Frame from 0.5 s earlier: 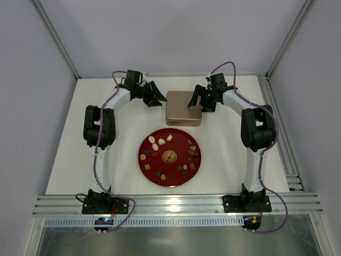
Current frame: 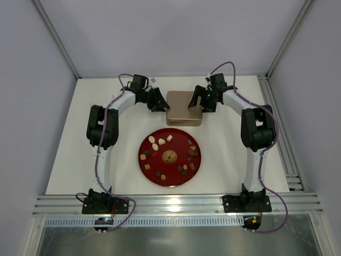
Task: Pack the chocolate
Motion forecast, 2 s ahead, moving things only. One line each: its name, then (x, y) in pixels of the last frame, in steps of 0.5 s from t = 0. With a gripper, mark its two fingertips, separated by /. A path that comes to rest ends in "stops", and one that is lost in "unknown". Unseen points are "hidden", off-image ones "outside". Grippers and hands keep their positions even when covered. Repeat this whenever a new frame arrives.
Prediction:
robot's left gripper: (166, 111)/(169, 108) (166, 113)/(169, 111) (166, 116)/(169, 114) (164, 117)/(168, 115) (159, 108)/(166, 105)
robot's right gripper: (189, 108)/(201, 112) (189, 109)/(202, 112) (193, 108)/(200, 110) (194, 108)/(200, 109) (195, 105)/(207, 108)

